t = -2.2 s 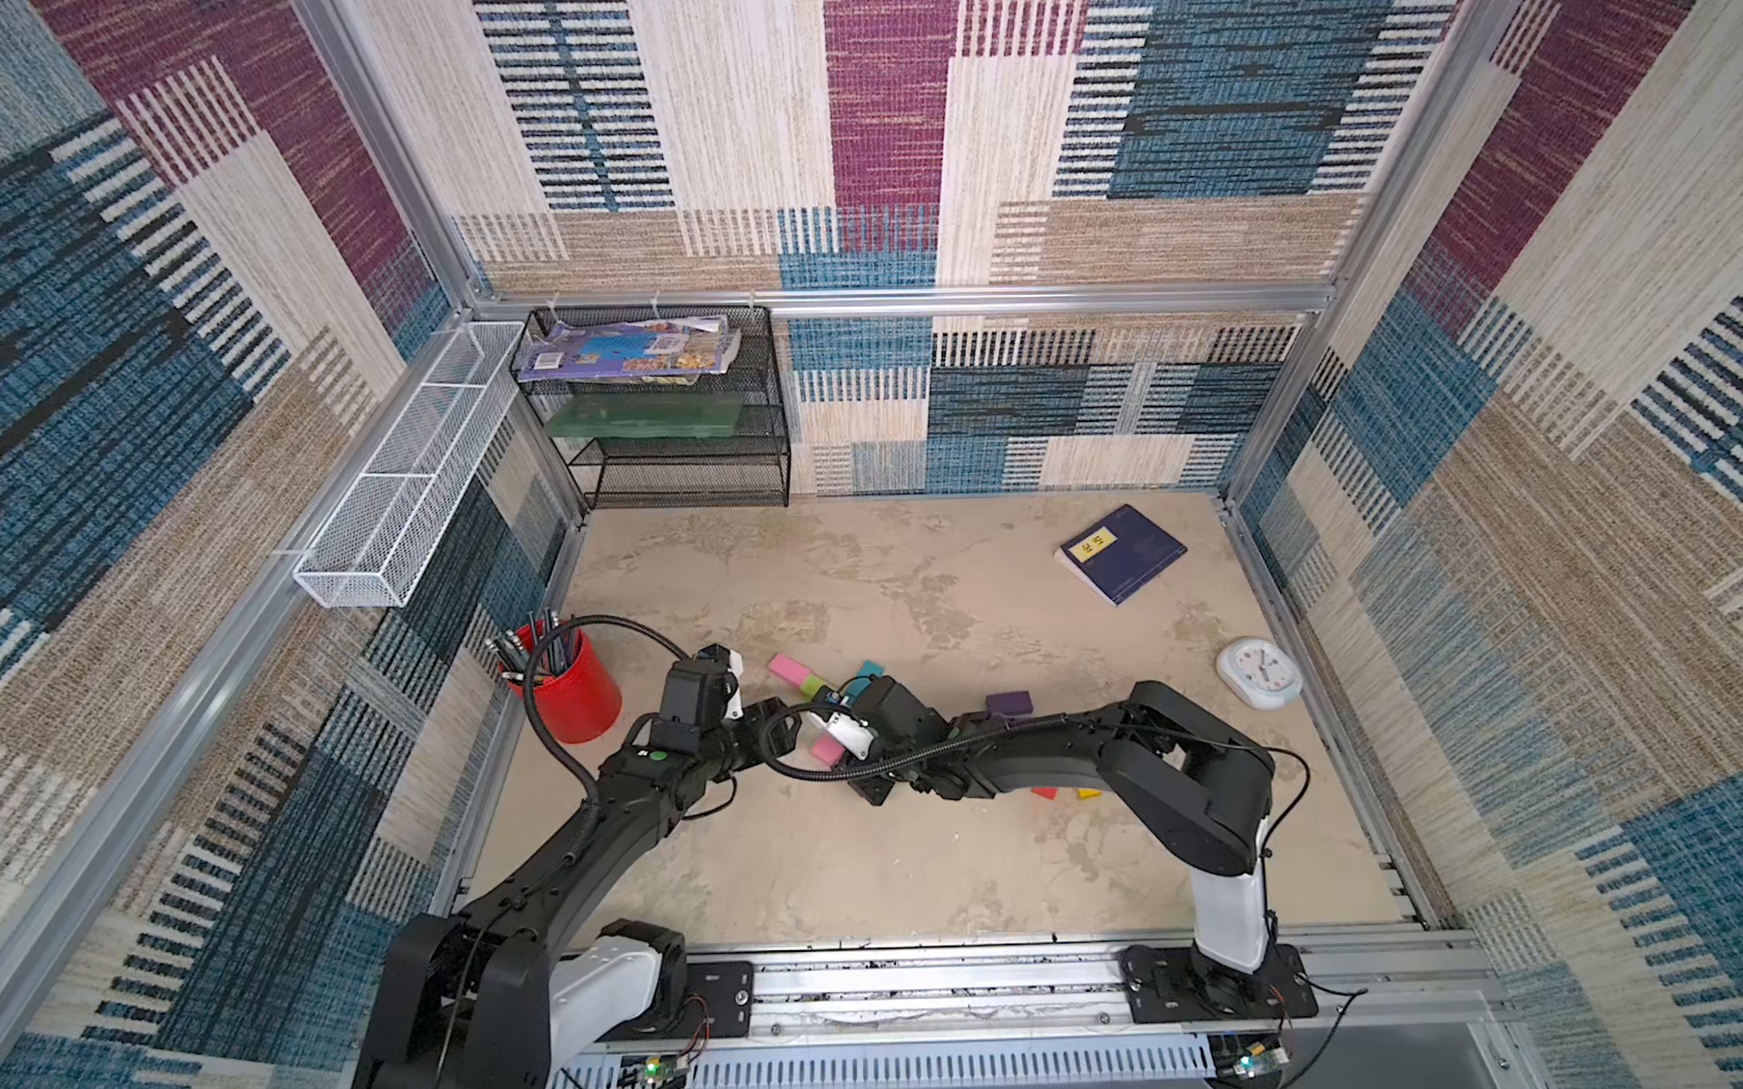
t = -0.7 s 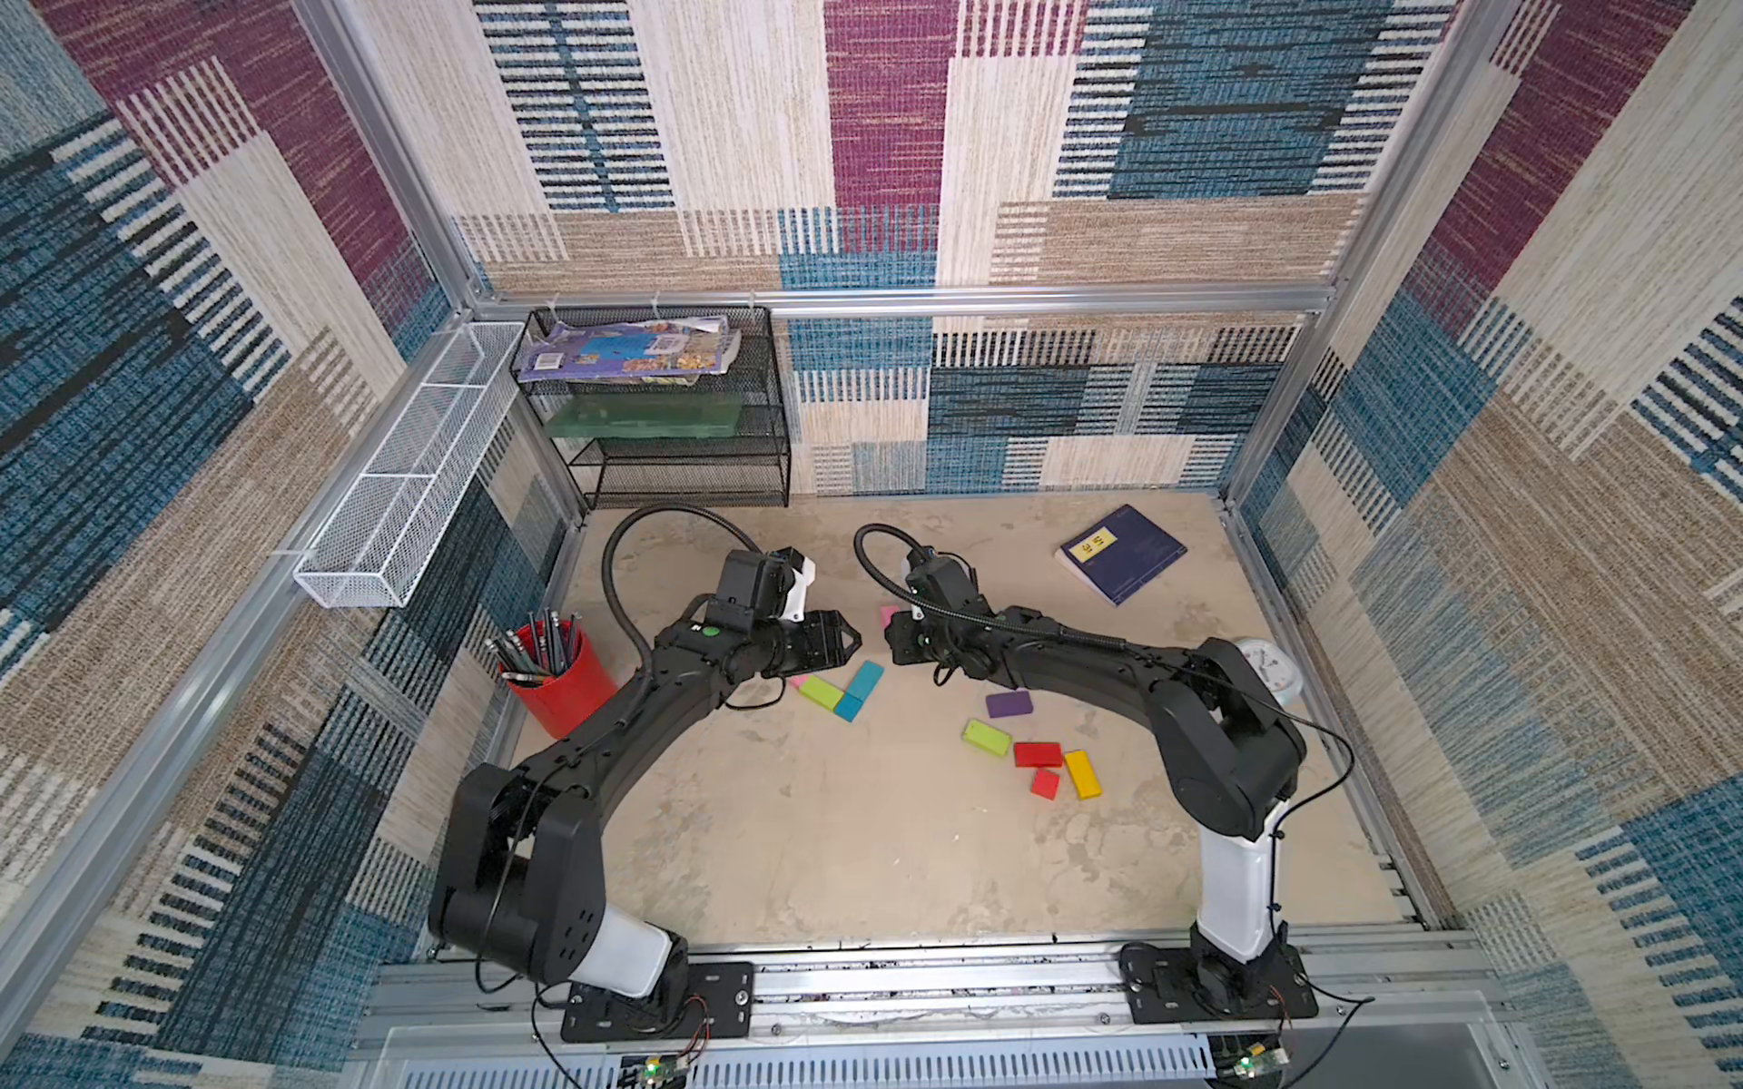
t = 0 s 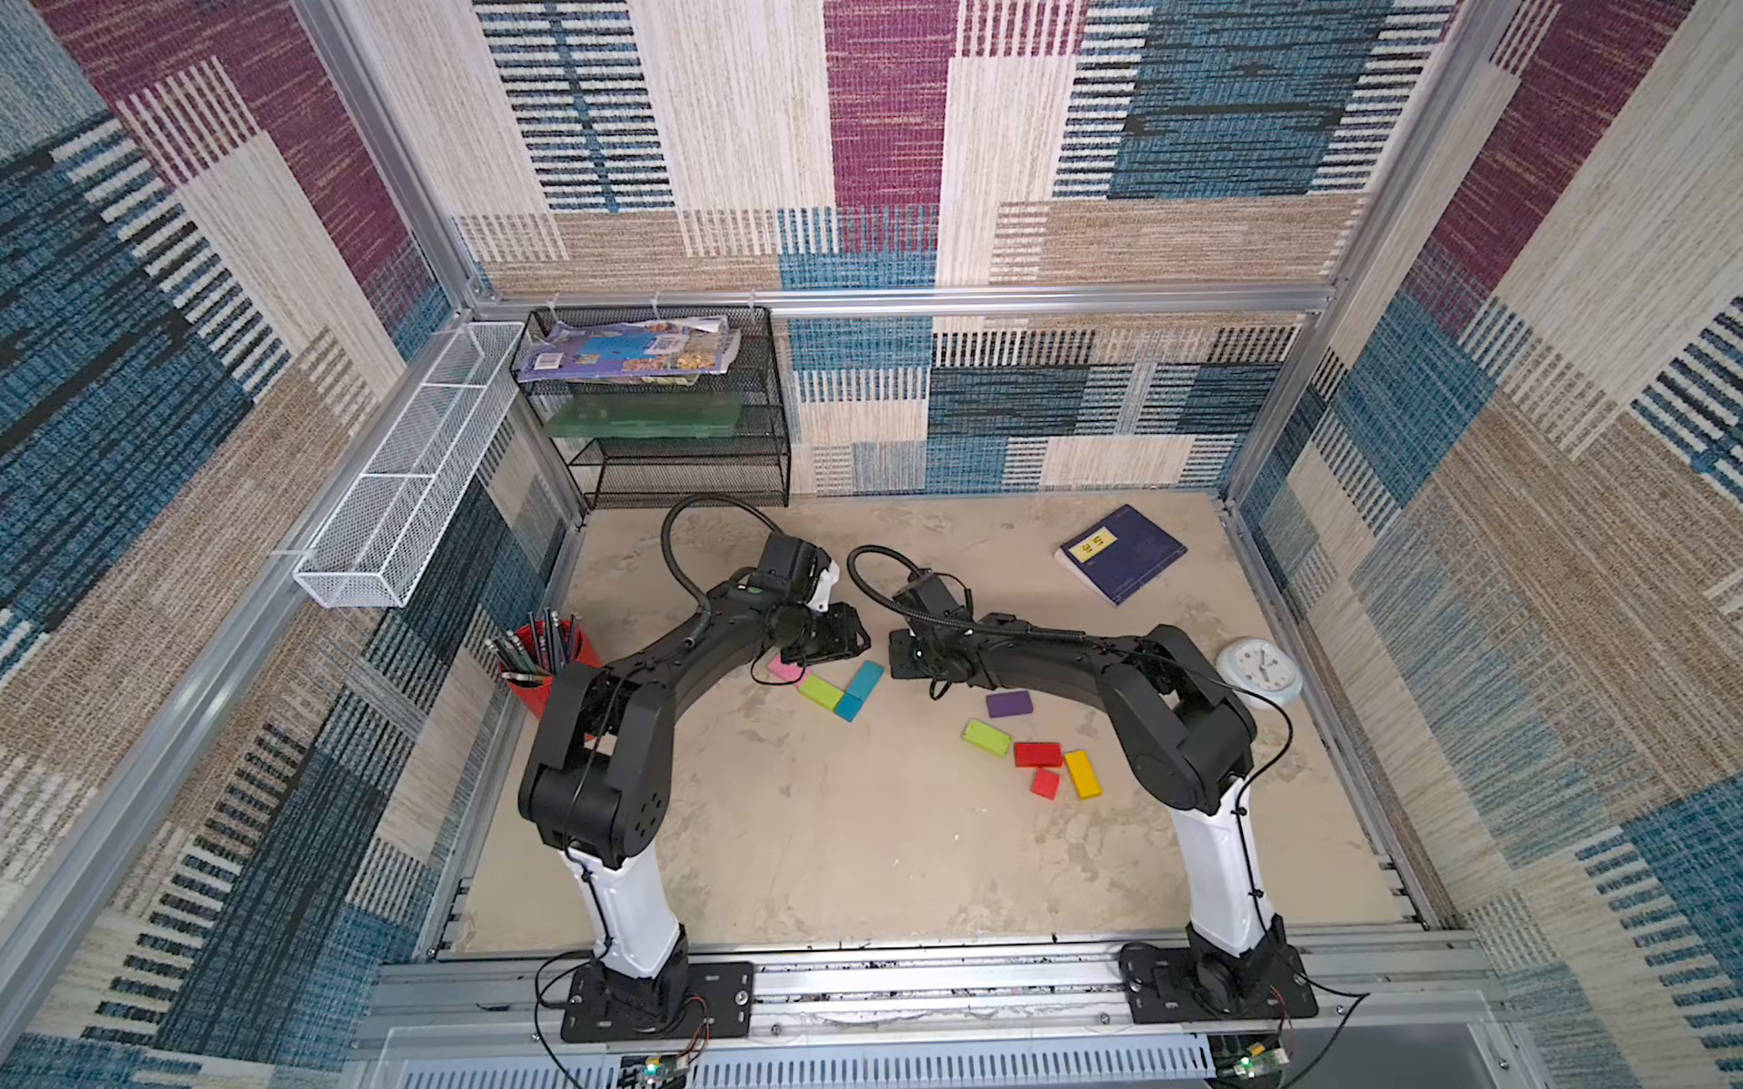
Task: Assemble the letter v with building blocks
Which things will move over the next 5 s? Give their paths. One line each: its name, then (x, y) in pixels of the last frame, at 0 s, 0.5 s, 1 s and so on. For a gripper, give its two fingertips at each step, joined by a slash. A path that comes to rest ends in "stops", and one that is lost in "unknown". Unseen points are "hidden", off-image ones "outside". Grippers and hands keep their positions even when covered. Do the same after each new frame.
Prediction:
robot's left gripper: (843, 648)/(870, 643) (852, 622)/(874, 619) (870, 638)/(872, 637) (876, 640)/(878, 640) (879, 643)/(879, 643) (878, 644)/(878, 644) (878, 646)/(878, 646) (880, 647)/(880, 647) (842, 627)/(846, 627) (825, 622)/(832, 622) (835, 692)/(874, 692)
robot's right gripper: (895, 653)/(912, 653) (902, 636)/(938, 642) (922, 654)/(926, 655) (904, 653)/(908, 654) (895, 654)/(899, 655) (895, 656)/(898, 656) (894, 659)/(897, 660) (900, 661)/(905, 661) (899, 659)/(903, 660) (909, 663)/(917, 665) (963, 681)/(1015, 679)

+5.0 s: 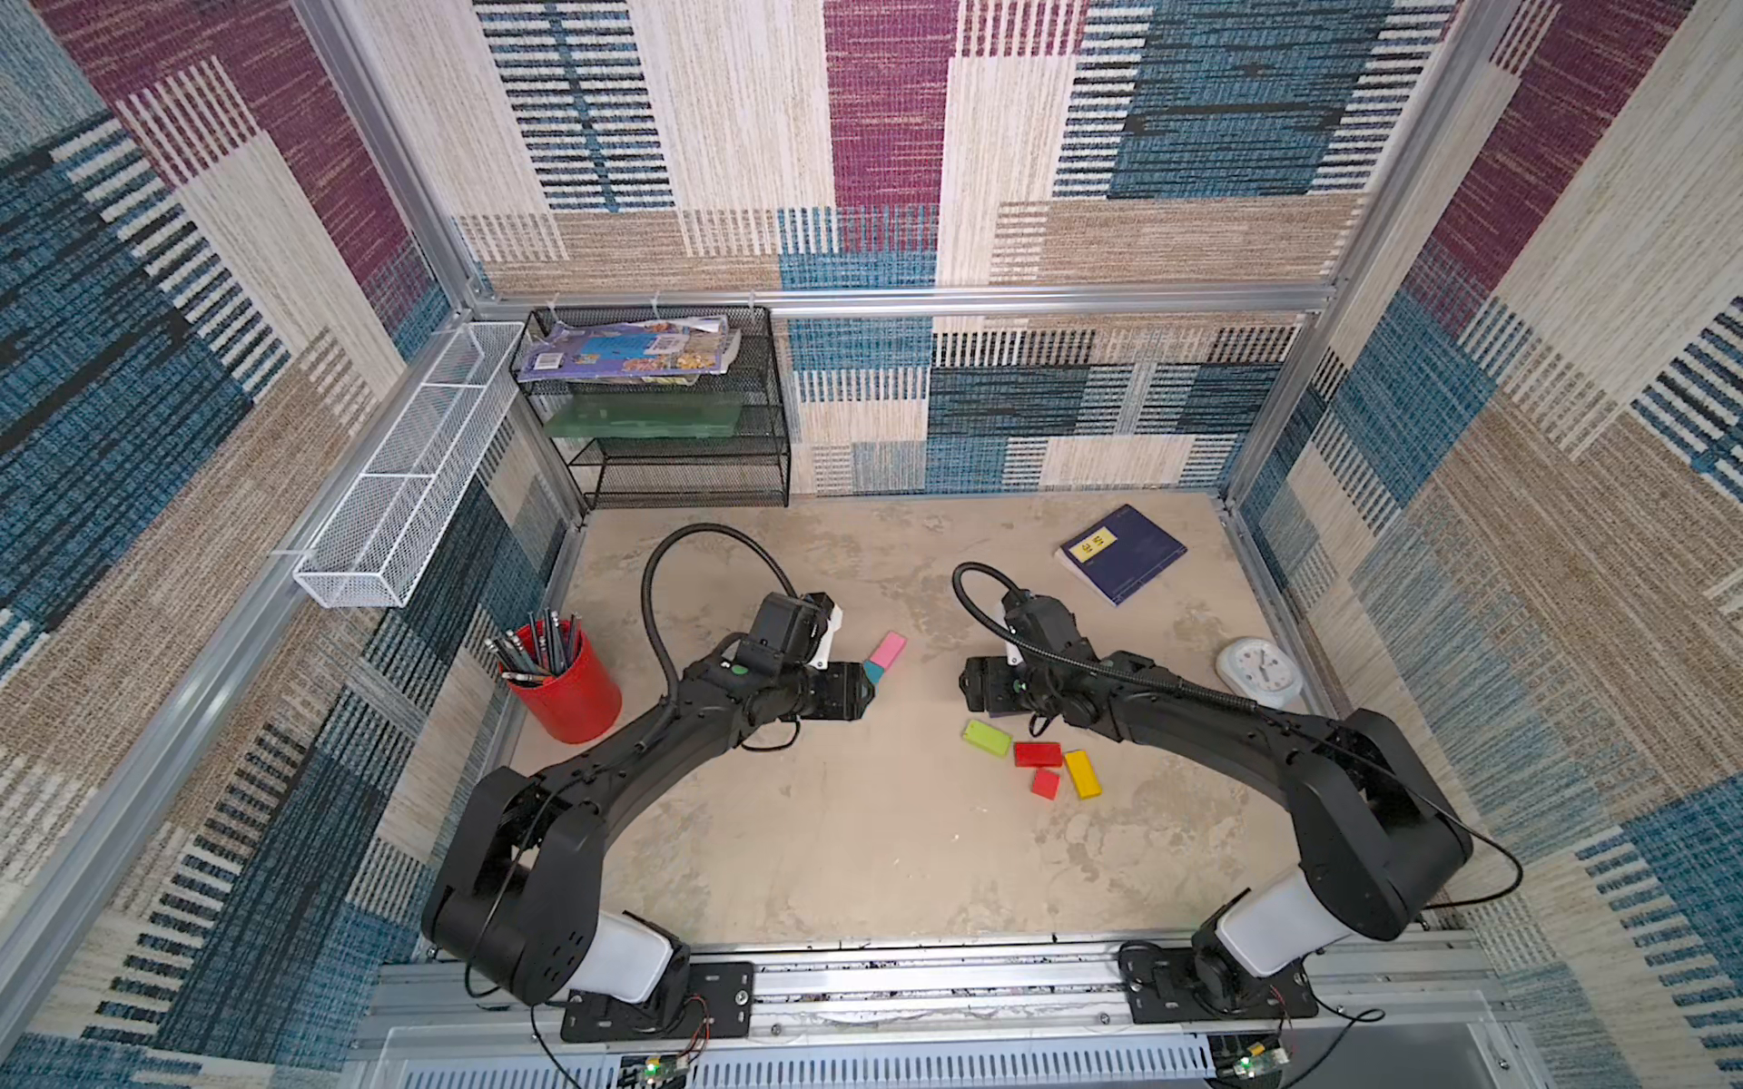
robot's left gripper: (835, 692)/(874, 692) (888, 708)/(923, 712) (886, 697)/(927, 702) (886, 706)/(926, 710) (910, 714)/(949, 716) (912, 722)/(951, 726) (932, 718)/(945, 719) (941, 718)/(941, 718) (948, 712)/(948, 712) stops
robot's right gripper: (963, 681)/(1015, 679) (987, 697)/(1049, 695) (977, 715)/(1037, 710) (986, 703)/(1025, 699) (976, 686)/(1013, 692) (936, 665)/(987, 681) (994, 648)/(1002, 651) (963, 660)/(964, 660) (961, 669)/(962, 669) (970, 671)/(970, 671) (979, 676)/(980, 676)

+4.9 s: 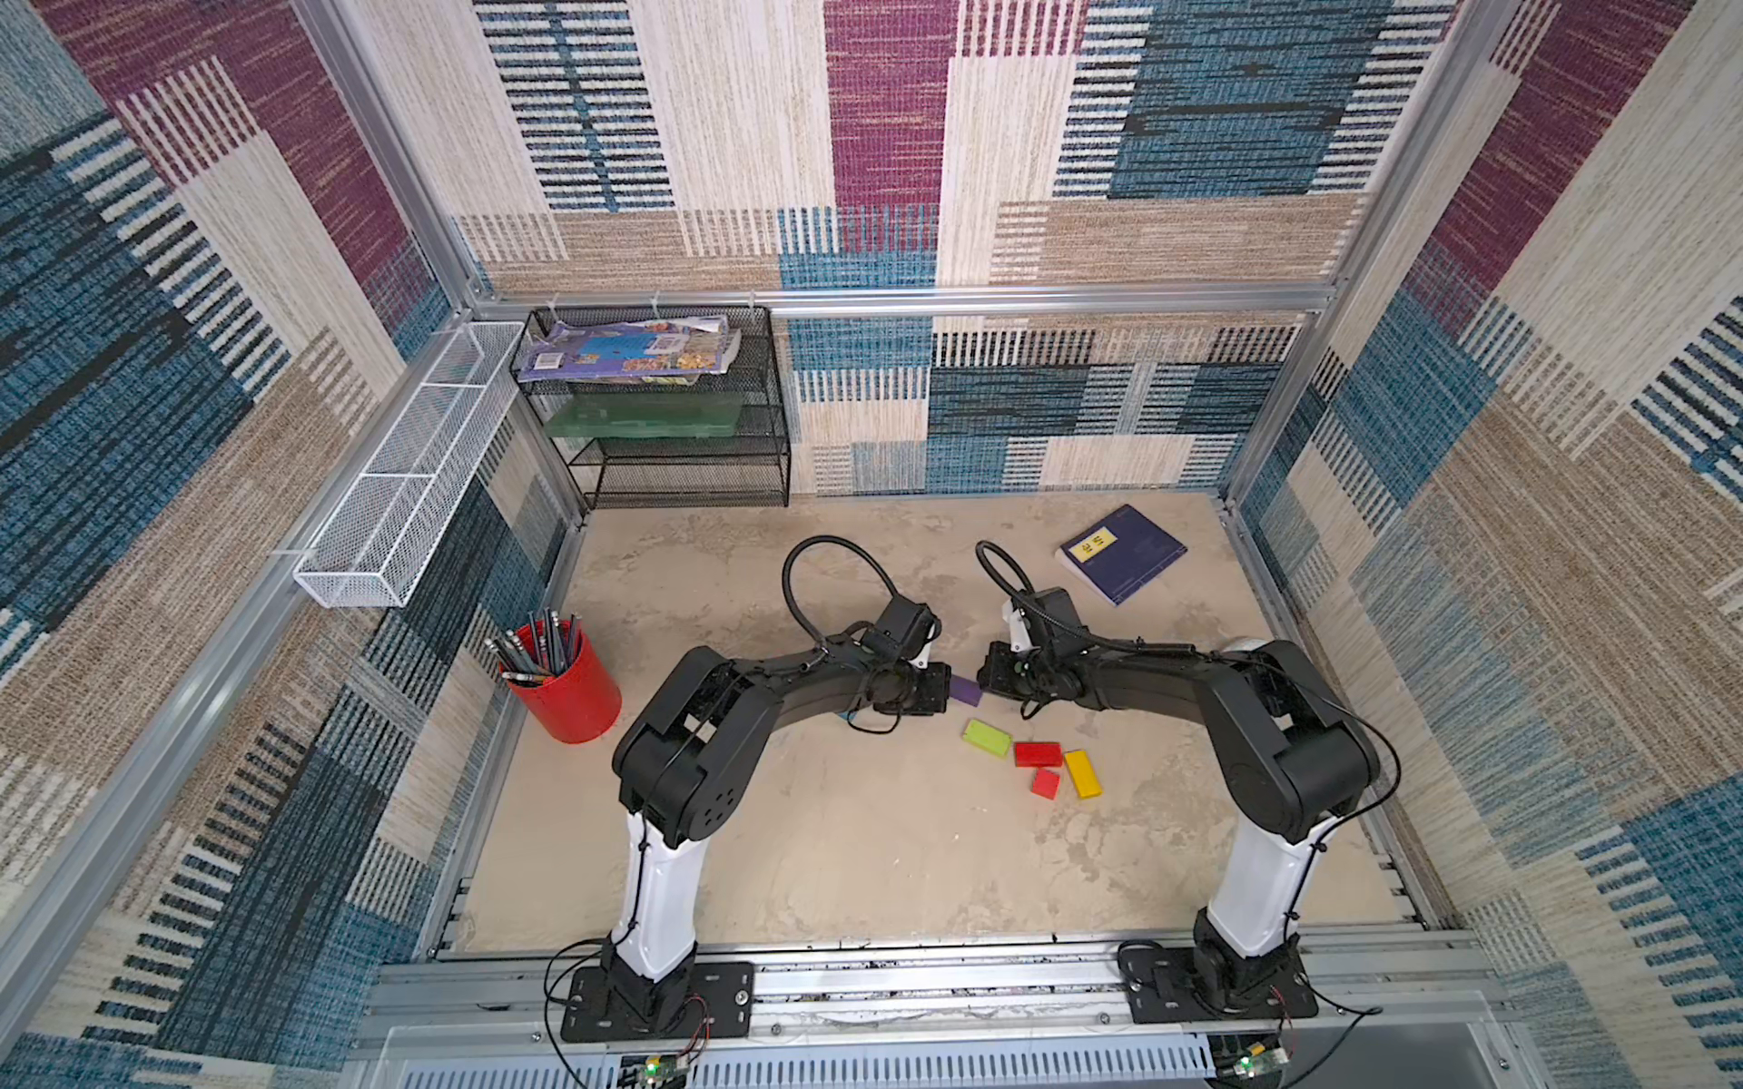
lime green block: (986, 735) (986, 735) (986, 735) (986, 735) (986, 735) hidden hidden hidden hidden (980, 697) (976, 693)
robot's left gripper: (940, 700)/(941, 700) (940, 695)/(941, 695) (927, 700)/(927, 700) (900, 719)/(903, 719) (892, 712)/(901, 713) (887, 721)/(896, 722) (886, 727)/(895, 728) (909, 727)/(917, 727) (926, 719)/(931, 718) stops
robot's right gripper: (979, 675)/(980, 675) (976, 679)/(977, 680) (979, 684)/(981, 684) (995, 672)/(1034, 667) (977, 725)/(1016, 713) (973, 746)/(1006, 734) (993, 736)/(1011, 730) (1002, 733)/(1021, 728) (1002, 698)/(1020, 694) (981, 715)/(999, 710) (981, 727)/(1000, 722)

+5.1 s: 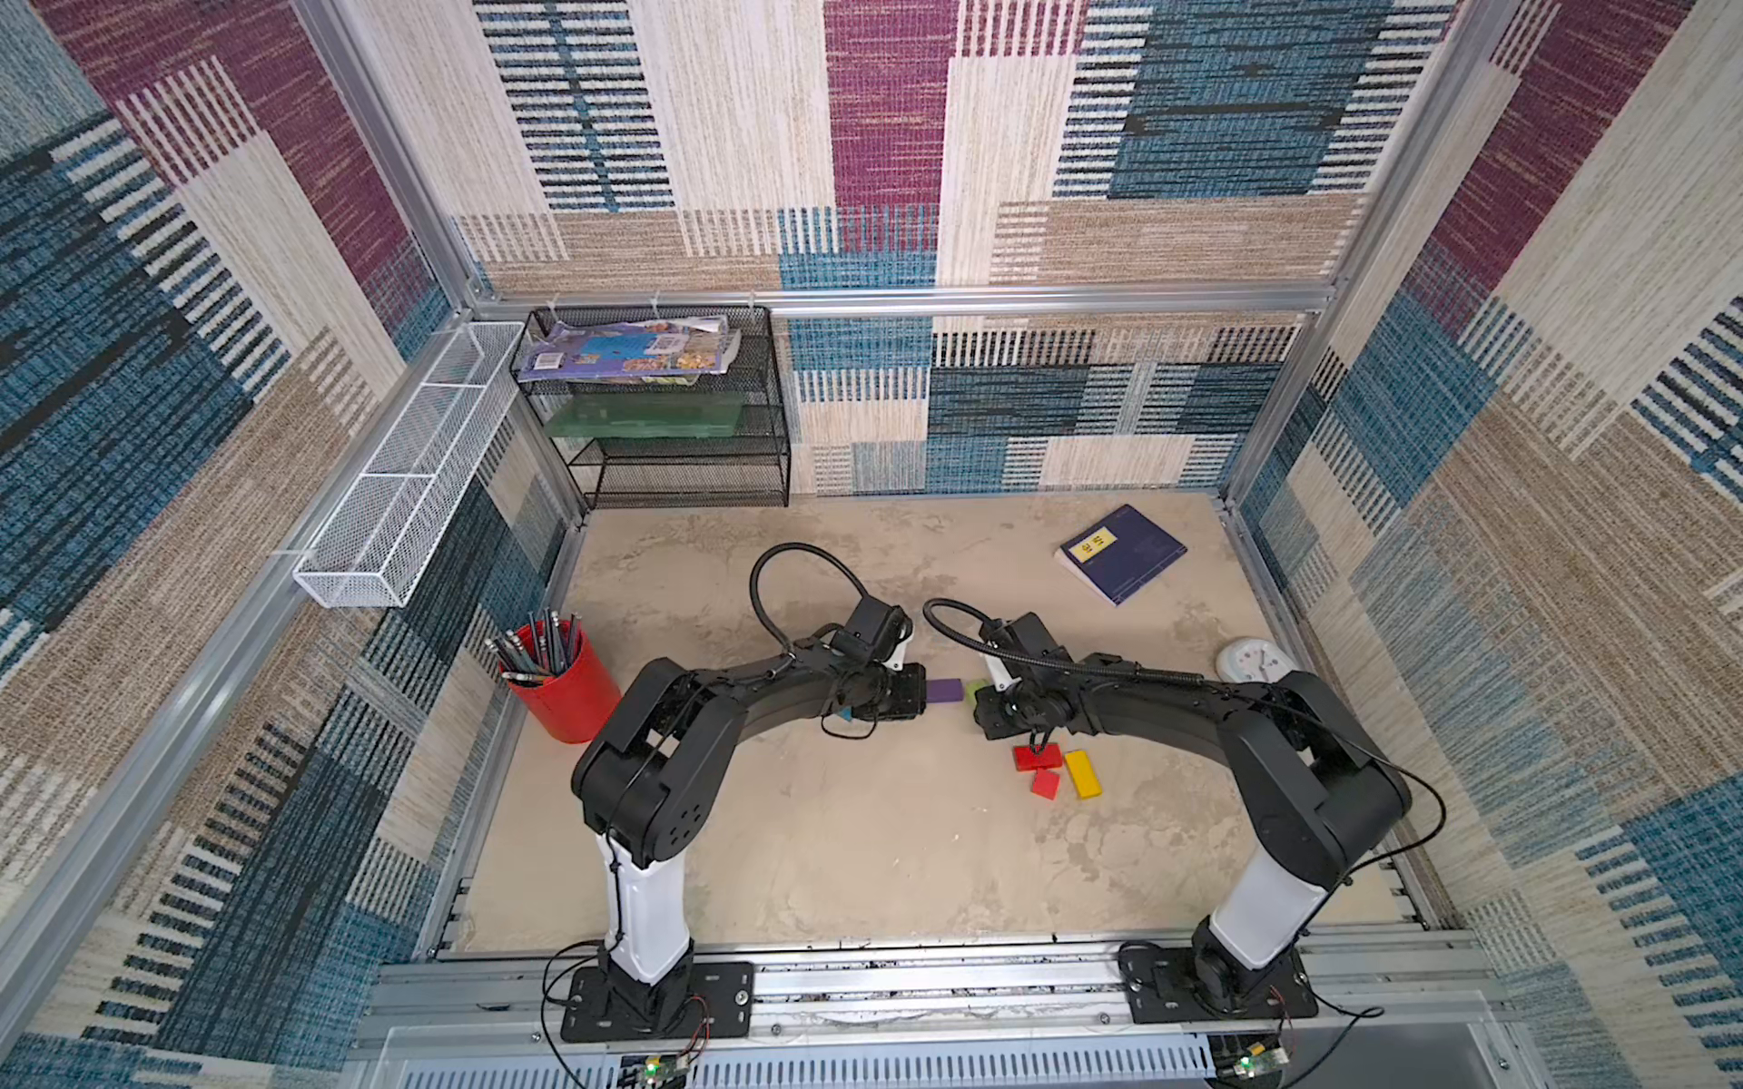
robot's left gripper: (922, 705)/(926, 705) (909, 701)/(919, 701) (869, 722)/(892, 723) (836, 724)/(861, 723) (828, 730)/(853, 727) (838, 730)/(861, 727) (883, 725)/(904, 723) (916, 727)/(936, 726) (922, 737)/(942, 735) (935, 741)/(954, 739) (941, 742)/(958, 741)
robot's right gripper: (981, 721)/(1000, 717) (975, 714)/(1015, 703) (941, 705)/(985, 681) (917, 704)/(952, 674) (922, 711)/(939, 693) (937, 722)/(951, 710) (991, 713)/(1008, 706) (991, 731)/(1009, 725) (983, 721)/(1000, 715) stops

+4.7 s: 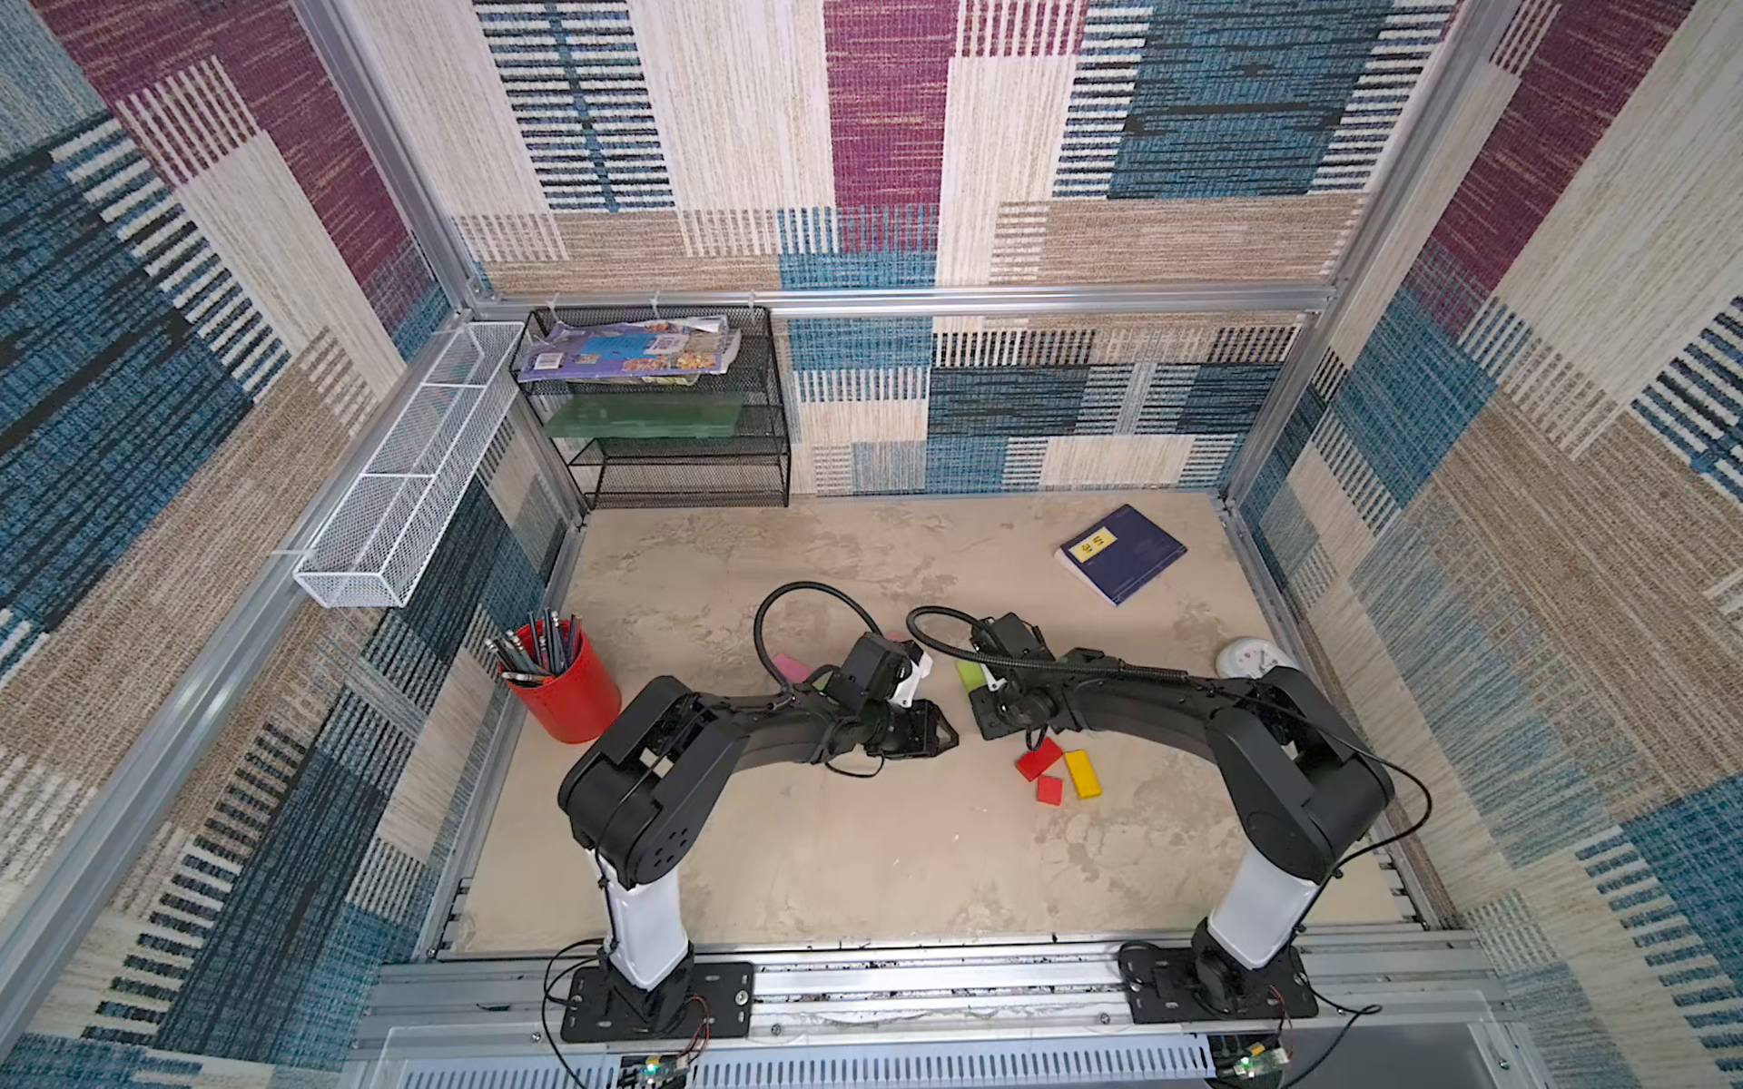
robot's left gripper: (939, 742)/(958, 740) (941, 743)/(959, 741) (940, 740)/(958, 738) (939, 740)/(957, 738) (943, 740)/(961, 738) (961, 736)/(962, 736) (965, 722)/(965, 722) stops
robot's right gripper: (984, 715)/(1003, 709) (981, 711)/(1000, 705) (980, 712)/(999, 706) (977, 714)/(995, 708) (980, 715)/(1027, 704) (1045, 737)/(1047, 738) (1011, 752)/(1011, 752) (1004, 755)/(1004, 756) (1003, 742)/(1004, 743) stops

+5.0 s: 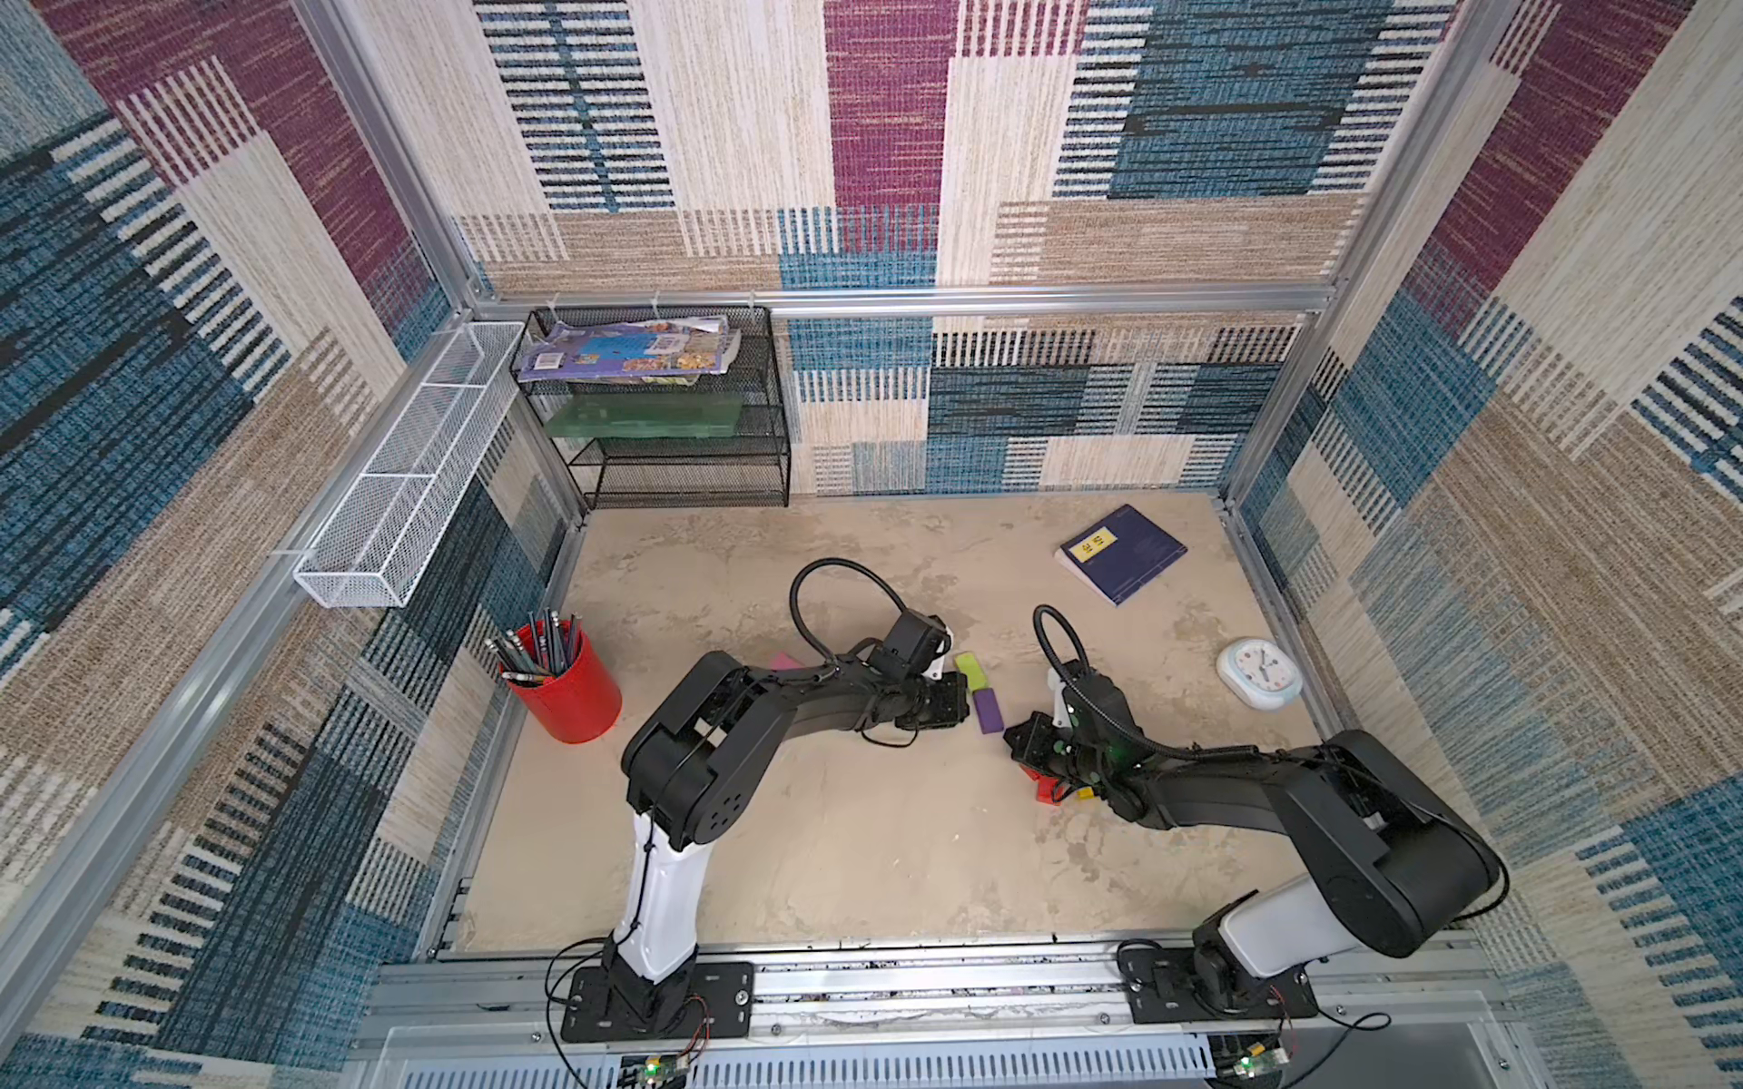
robot's left gripper: (966, 711)/(966, 711) (967, 710)/(967, 710) (966, 708)/(967, 708) (948, 705)/(967, 706) (922, 688)/(963, 694) (933, 709)/(969, 716) (913, 730)/(949, 739) (909, 728)/(944, 738) (907, 736)/(943, 745) (911, 733)/(947, 742) (919, 727)/(954, 735)
robot's right gripper: (1006, 736)/(1007, 736) (1001, 732)/(1002, 732) (994, 724)/(995, 725) (1007, 693)/(1049, 705) (1033, 756)/(1080, 769) (1009, 784)/(1056, 793) (1014, 784)/(1058, 795) (1038, 791)/(1076, 803) (1033, 787)/(1063, 794) (1040, 789)/(1062, 794) (1033, 736)/(1055, 737)

